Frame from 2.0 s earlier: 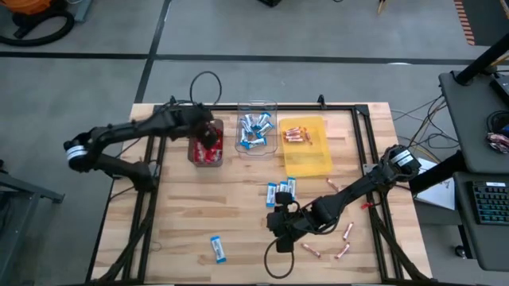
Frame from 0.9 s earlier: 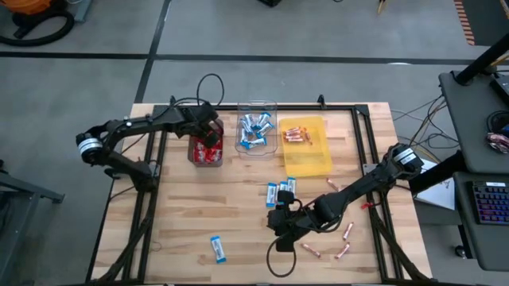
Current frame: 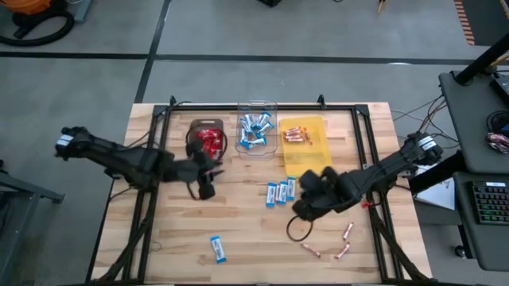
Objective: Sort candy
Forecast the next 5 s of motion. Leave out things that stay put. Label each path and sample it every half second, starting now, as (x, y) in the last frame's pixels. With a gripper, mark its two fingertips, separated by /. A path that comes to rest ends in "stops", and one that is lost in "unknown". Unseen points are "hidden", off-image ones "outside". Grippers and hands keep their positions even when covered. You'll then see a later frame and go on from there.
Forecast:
robot's left gripper: (222, 164)/(224, 169) (221, 176)/(223, 182) (221, 176)/(222, 182) (221, 176)/(222, 182) (221, 176)/(222, 182) (223, 178)/(224, 184) (223, 177)/(224, 183) (222, 177)/(223, 183) (222, 176)/(223, 182) (222, 176)/(223, 182) (222, 181)/(222, 187)
robot's right gripper: (301, 193)/(305, 189) (337, 193)/(342, 189) (335, 190)/(340, 186) (332, 191)/(337, 187) (332, 190)/(333, 190) (320, 197)/(320, 197) (299, 176)/(299, 175) (305, 150)/(305, 150) (302, 144)/(302, 144) (301, 143)/(301, 139) (304, 144)/(306, 137)

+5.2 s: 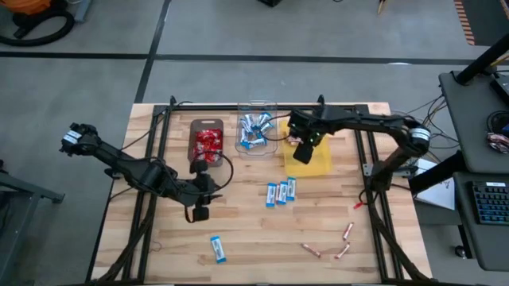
blue and white candy bar: (218, 249) (218, 249) (218, 250) (219, 252) (223, 249) (227, 240) (235, 217) (241, 204) (245, 204) (247, 193) (253, 150)
robot's left gripper: (221, 188)/(222, 194) (215, 221)/(211, 231) (217, 237)/(210, 249) (219, 243)/(213, 252) (218, 245)/(218, 245) (223, 235)/(223, 235) (237, 217)/(237, 217) (243, 201)/(243, 201) (246, 203)/(246, 204) (244, 199)/(244, 204) (233, 182)/(233, 191)
robot's right gripper: (302, 149)/(305, 143) (302, 182)/(305, 176) (304, 201)/(306, 193) (304, 205)/(306, 197) (303, 204)/(305, 196) (285, 208)/(286, 199) (270, 206)/(270, 197) (256, 203)/(257, 193) (243, 207)/(242, 201) (242, 200)/(242, 199) (249, 140)/(249, 139)

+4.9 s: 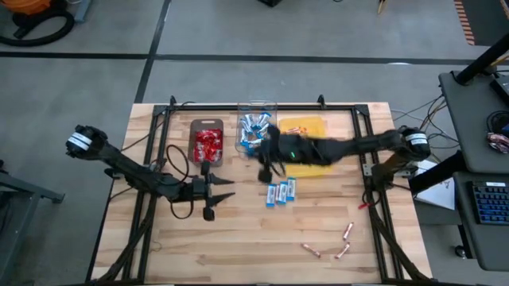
blue and white candy bar: (252, 152) (258, 141) (262, 144) (262, 149) stops
robot's left gripper: (235, 184)/(235, 193) (227, 178)/(228, 186) stops
robot's right gripper: (246, 153)/(246, 152) (264, 123)/(265, 122) (262, 129)/(266, 126) (262, 140)/(266, 135) (291, 188)/(296, 183) (321, 222)/(328, 218) (342, 233)/(350, 231) (349, 232)/(357, 231) (346, 229)/(354, 228) (343, 229)/(350, 228) (345, 229)/(346, 229)

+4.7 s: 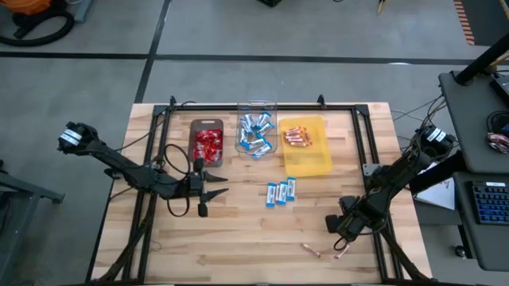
robot's right gripper: (345, 229)/(347, 229) (342, 228)/(342, 228) (339, 228)/(344, 227) (333, 228)/(337, 226) (324, 221)/(325, 221) (301, 186)/(302, 185) (308, 130)/(310, 129) (312, 127)/(317, 125) (295, 133)/(300, 130) (287, 186)/(290, 181) (304, 236)/(309, 230)

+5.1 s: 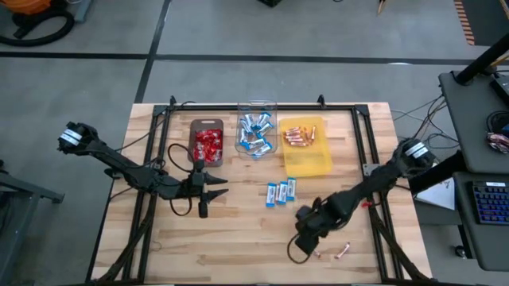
pink candy roll: (311, 250) hidden hidden hidden hidden hidden hidden hidden hidden (299, 151) (300, 151)
robot's right gripper: (308, 243)/(314, 237) (309, 254)/(314, 247) (309, 254)/(313, 248) (310, 252)/(311, 251) (303, 248)/(303, 248) (298, 240)/(298, 240) (303, 210)/(303, 209) (304, 149)/(304, 149) (302, 147)/(303, 145) (300, 149)/(303, 143) (290, 180)/(292, 174)

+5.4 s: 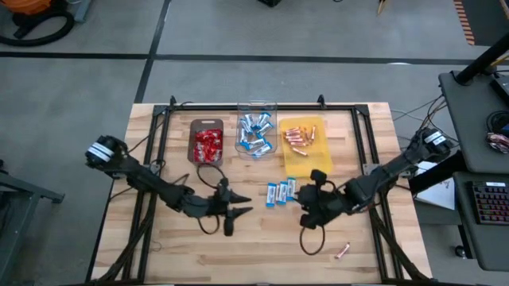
blue and white candy bar: (271, 195) (271, 195) (271, 195) (271, 195) (271, 195) (271, 195) (270, 195) (260, 196) stops
robot's left gripper: (251, 200)/(252, 207) (258, 203)/(260, 210) (261, 193)/(268, 204) (265, 189)/(273, 200) (266, 190)/(274, 200) (267, 193)/(272, 199) (266, 195)/(266, 195) (256, 196)/(256, 196) (256, 200)/(258, 203) (254, 196)/(259, 205) (256, 199)/(257, 201)

